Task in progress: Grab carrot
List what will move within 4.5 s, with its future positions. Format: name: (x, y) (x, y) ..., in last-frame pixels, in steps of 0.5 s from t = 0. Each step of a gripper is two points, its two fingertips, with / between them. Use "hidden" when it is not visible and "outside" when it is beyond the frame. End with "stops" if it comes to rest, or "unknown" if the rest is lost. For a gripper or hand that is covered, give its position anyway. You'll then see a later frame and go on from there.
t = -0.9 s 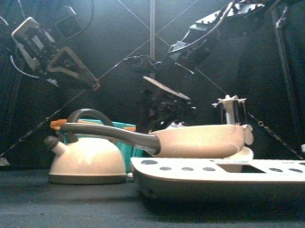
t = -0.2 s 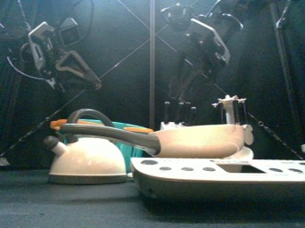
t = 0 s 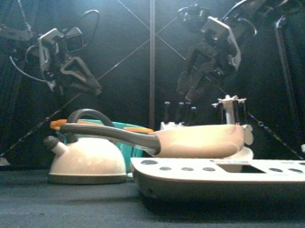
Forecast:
left gripper: (99, 93)/(91, 92) (108, 99)/(102, 97) (121, 124)/(113, 121) (128, 148)/(118, 144) (127, 155)/(117, 151) (126, 156)/(116, 152) (124, 157)/(115, 153) (125, 156)/(115, 153) (126, 158)/(117, 155) (125, 161)/(117, 158)
right gripper: (179, 94)/(189, 100) (185, 97)/(192, 102) (191, 102)/(197, 107) (194, 107)/(199, 112) (194, 109)/(199, 115) (194, 112)/(199, 117) (193, 115)/(199, 120) (192, 117)/(198, 122) stops

